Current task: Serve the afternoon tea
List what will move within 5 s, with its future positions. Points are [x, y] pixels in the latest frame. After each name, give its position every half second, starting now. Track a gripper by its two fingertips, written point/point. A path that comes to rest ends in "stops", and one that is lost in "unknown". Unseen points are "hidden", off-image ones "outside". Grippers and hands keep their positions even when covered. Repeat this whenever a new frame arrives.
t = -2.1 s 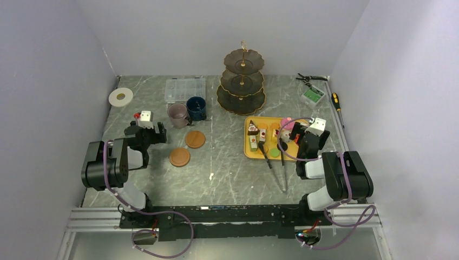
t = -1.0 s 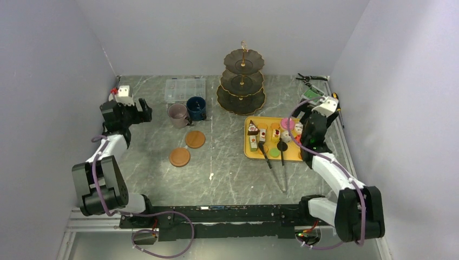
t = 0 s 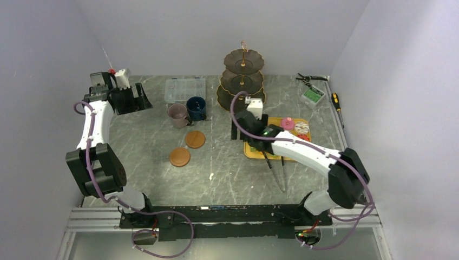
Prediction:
yellow pastry tray: [278, 139] [278, 139] [277, 139] [272, 139] [266, 139] [260, 139] [256, 138] stops
black-tipped metal tongs: [277, 165] [277, 165] [276, 165] [272, 166] [267, 166] [262, 166] [258, 166] [257, 166] [257, 166] [257, 164] [251, 158]
pink donut: [288, 124] [288, 124] [288, 124] [282, 124] [275, 124] [269, 124] [266, 123] [266, 123] [266, 123] [266, 123] hidden
white striped donut: [301, 128] [301, 128] [301, 128] [296, 128] [289, 128] [283, 128] stops
red donut: [301, 141] [301, 141] hidden hidden hidden hidden hidden hidden [280, 139] [280, 139] hidden
robot's left gripper: [135, 110]/[152, 106] [137, 111]/[154, 109] [140, 112]/[153, 111] [143, 110]/[154, 110] [148, 110]/[157, 110] [151, 109]/[160, 110] [151, 110]/[165, 112] [172, 113]/[186, 122] [181, 117]/[189, 133] [197, 134]/[197, 155] [218, 141]/[209, 162]
robot's right gripper: [237, 131]/[257, 131] [233, 142]/[248, 140] [236, 142]/[247, 141] [241, 143]/[245, 142] [239, 144]/[240, 144] [223, 143]/[224, 143] [215, 134]/[226, 133] [257, 145]/[268, 146] [258, 155]/[266, 155] [261, 155]/[262, 155] [252, 142]/[253, 141]

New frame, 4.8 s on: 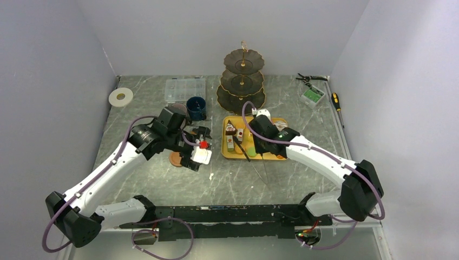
black-tipped metal tongs: [255, 159] [246, 158] [238, 157] [234, 158] [233, 135] [218, 104] [215, 99] [221, 106] [226, 110] stops
robot's left gripper: [211, 139]/[205, 162] [223, 144]/[212, 162] [217, 146]/[212, 156] [212, 154]/[212, 155] [217, 154]/[217, 155] [209, 126]/[209, 126] [204, 119]/[204, 119] [205, 129]/[205, 129] [210, 131]/[210, 131] stops
robot's right gripper: [259, 147]/[260, 147] [239, 138]/[240, 137] [231, 140]/[232, 139] [227, 144]/[233, 139] [228, 133]/[247, 116] [235, 136]/[252, 116] [223, 124]/[232, 110] [223, 127]/[225, 108] [221, 122]/[222, 104] [216, 121]/[217, 104] [216, 117]/[216, 102]

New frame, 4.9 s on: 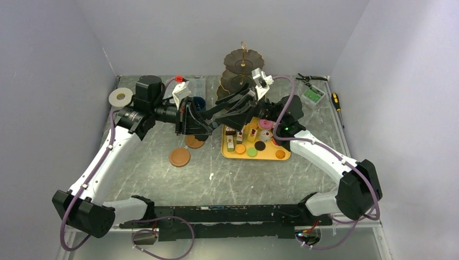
black-tipped metal tongs: [227, 108] [227, 108] [227, 107] [227, 107] [229, 106] [245, 104] [260, 112] [275, 120] [273, 119] [270, 117] [269, 117]
robot's left gripper: [212, 132]/[212, 132] [211, 132]/[211, 132] [211, 132]/[211, 132] [211, 131]/[211, 131] [211, 120]/[210, 136] [201, 104]/[209, 122] [191, 93]/[205, 106] [181, 91]/[197, 103] stops
robot's right gripper: [215, 118]/[216, 102] [215, 120]/[214, 106] [216, 120]/[212, 108] [216, 118]/[214, 109] [217, 111]/[219, 103] [234, 106]/[240, 101] [262, 120]/[270, 118] [272, 118]/[284, 117] [269, 113]/[282, 112] [263, 111]/[276, 111] [261, 109]/[274, 108]

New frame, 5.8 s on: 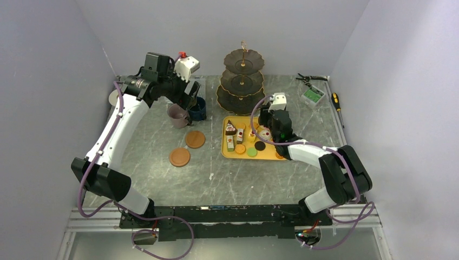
black-tipped metal tongs: [269, 117] [268, 114] [262, 106] [259, 103] [258, 103] [259, 103] [265, 105] [278, 111] [284, 121] stops
pink donut: hidden [263, 122] hidden hidden hidden hidden [248, 97] stops
robot's right gripper: [262, 112]/[273, 110] [260, 109]/[270, 108] [256, 98]/[265, 96] [253, 94]/[263, 92] [251, 92]/[260, 90] [250, 93]/[263, 91] [253, 92]/[265, 90] [268, 102]/[281, 101] [279, 118]/[293, 119] stops

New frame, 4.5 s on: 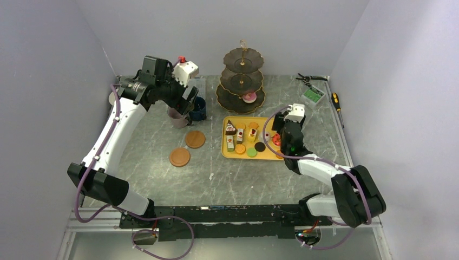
black-tipped metal tongs: [284, 123] [284, 124] [283, 124] [282, 120] [267, 110] [261, 106] [259, 105] [265, 107] [276, 118] [284, 132] [285, 137]
robot's right gripper: [279, 116]/[292, 117] [279, 115]/[292, 117] [278, 117]/[290, 119] [275, 115]/[286, 116] [258, 97]/[268, 96] [247, 97]/[256, 95] [246, 95]/[259, 94] [252, 96]/[266, 95] [271, 114]/[286, 115] [279, 126]/[294, 129] [278, 132]/[293, 134]

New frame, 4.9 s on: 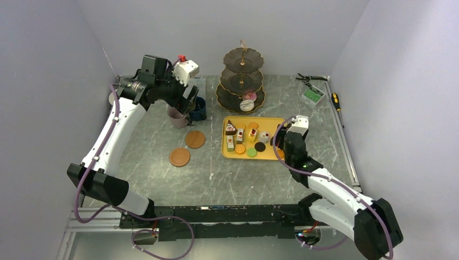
black-tipped metal tongs: [285, 137] [284, 136] [285, 131] [253, 114] [238, 106] [242, 104] [250, 105] [259, 105] [272, 108] [275, 111] [274, 112]
red donut: hidden hidden [278, 131] [244, 112] [230, 101] [228, 98] [227, 97] stops
robot's left gripper: [180, 94]/[195, 107] [180, 94]/[195, 107] [180, 94]/[195, 107] [180, 93]/[195, 106] [180, 93]/[195, 106] [181, 94]/[196, 107] [187, 83]/[201, 96] [203, 64]/[216, 77] [224, 55]/[232, 70] [235, 51]/[242, 65] [243, 46]/[248, 58]
robot's right gripper: [278, 132]/[293, 134] [278, 132]/[290, 134] [279, 124]/[290, 125] [241, 105]/[251, 103] [229, 98]/[238, 96] [229, 96]/[241, 95] [230, 97]/[243, 95] [245, 97]/[259, 95] [261, 100]/[275, 99] [263, 104]/[276, 104] [263, 106]/[275, 106]

